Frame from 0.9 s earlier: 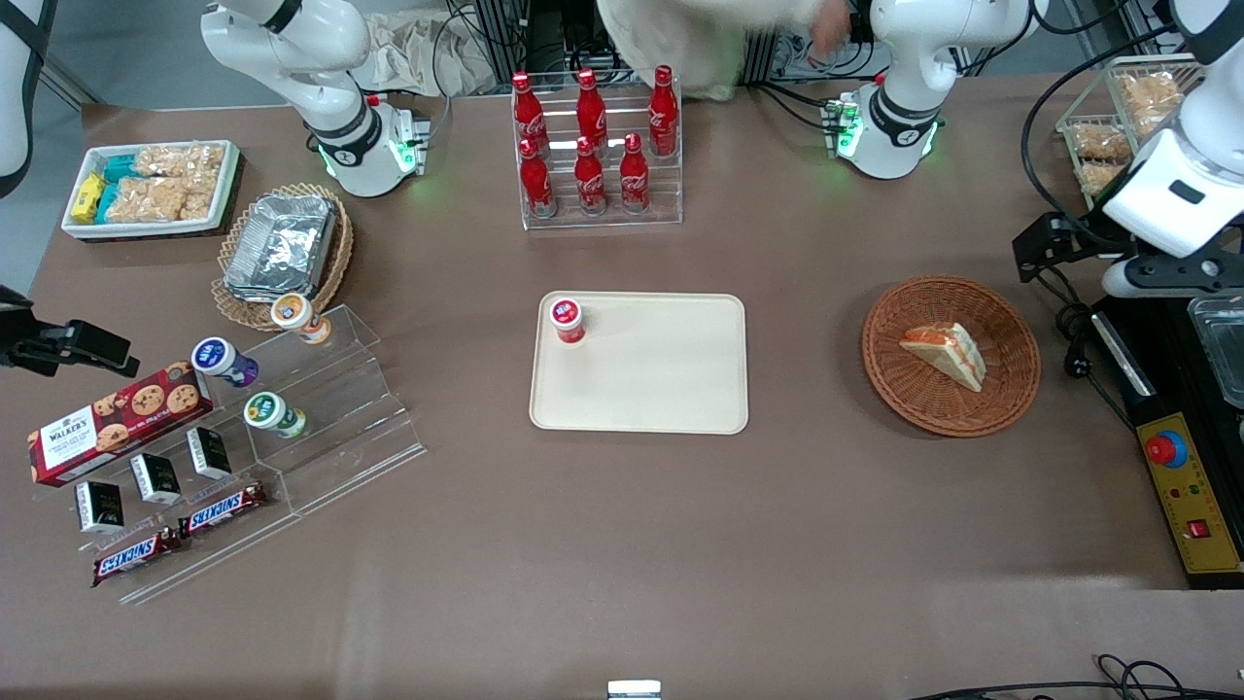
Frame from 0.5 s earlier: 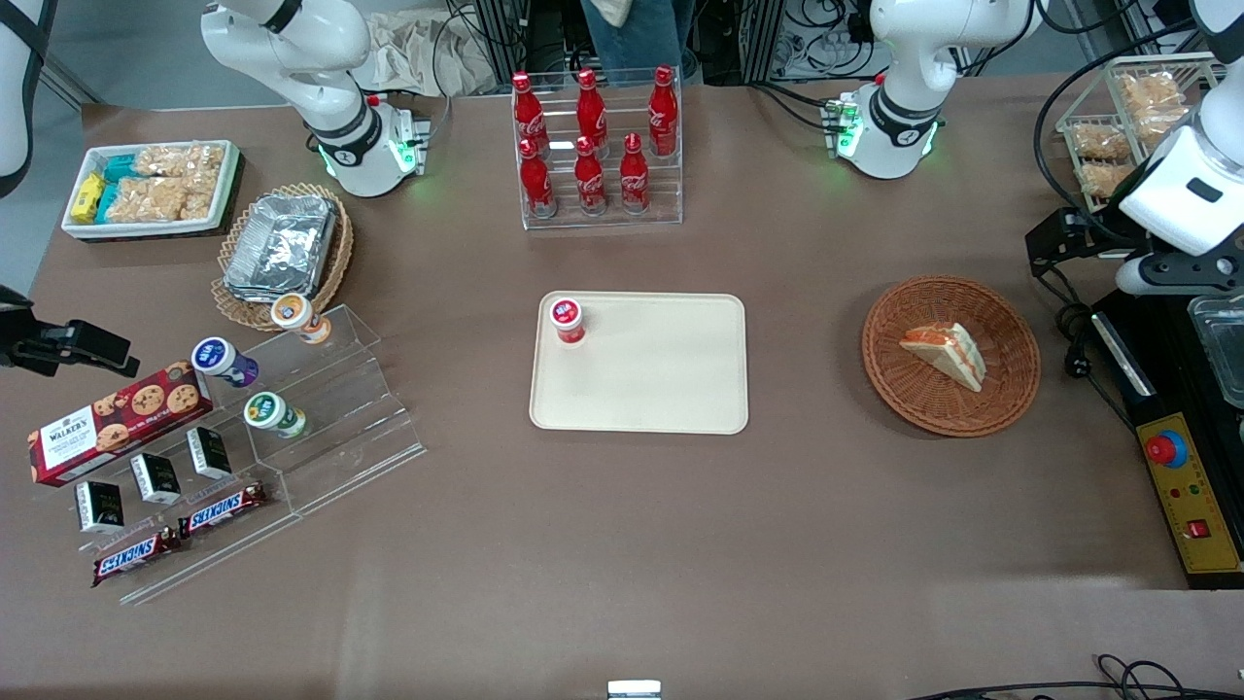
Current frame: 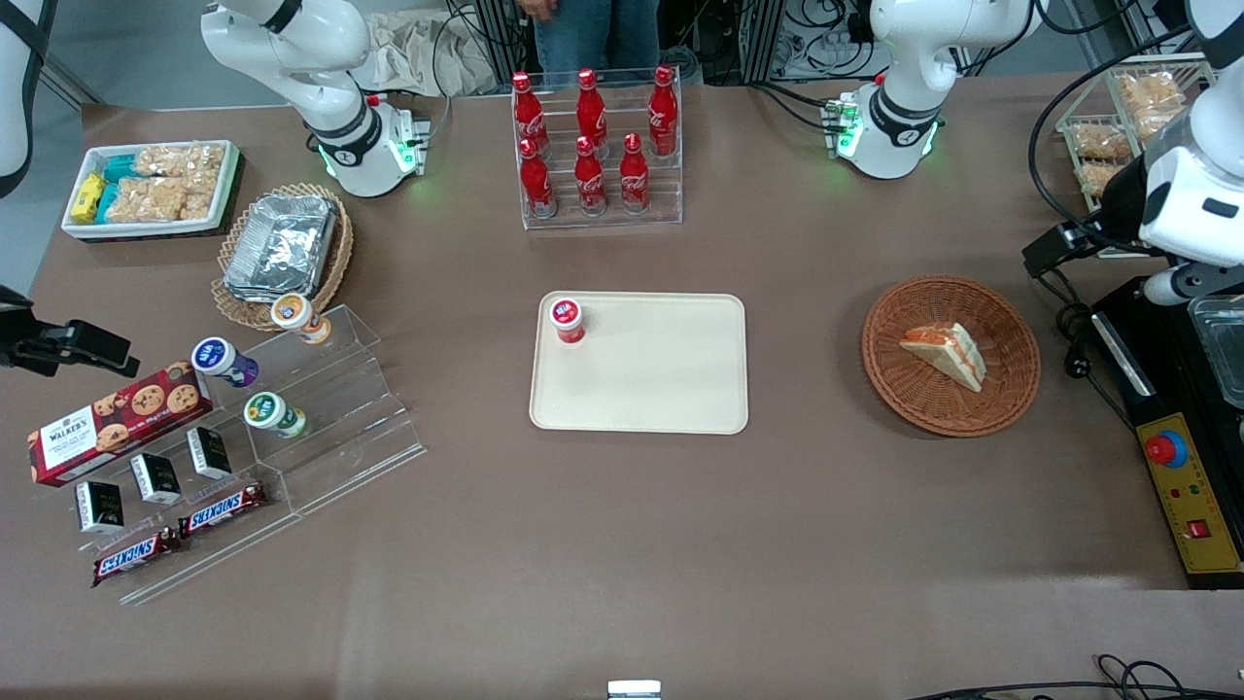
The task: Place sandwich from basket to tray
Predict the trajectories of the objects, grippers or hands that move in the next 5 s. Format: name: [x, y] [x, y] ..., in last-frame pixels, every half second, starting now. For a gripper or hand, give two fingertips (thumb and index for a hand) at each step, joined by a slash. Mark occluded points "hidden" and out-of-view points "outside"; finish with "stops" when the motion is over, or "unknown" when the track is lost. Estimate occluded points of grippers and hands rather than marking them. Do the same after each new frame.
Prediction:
triangular sandwich: [945, 354] [945, 354] [945, 354] [945, 354] [931, 352] [896, 346] [855, 344] [793, 351] [730, 358] [717, 362] [719, 365]
human hand: [548, 14]/[538, 19] [504, 31]/[496, 41] [565, 27]/[556, 38] [587, 25]/[578, 38] [564, 30]/[556, 43] [565, 41]/[556, 53] [576, 48]/[566, 57] [623, 35]/[611, 44] [671, 22]/[656, 30] [659, 20]/[646, 29] [630, 21]/[619, 32]
gripper: [1031, 272]/[1105, 246] [1015, 322]/[1069, 282] [962, 355]/[998, 313] [934, 364]/[966, 325] [932, 356]/[951, 333] [948, 345]/[961, 334] [829, 293]/[845, 290] [722, 313]/[737, 314] [706, 321]/[718, 323] [715, 327]/[727, 329] [716, 331]/[751, 334]

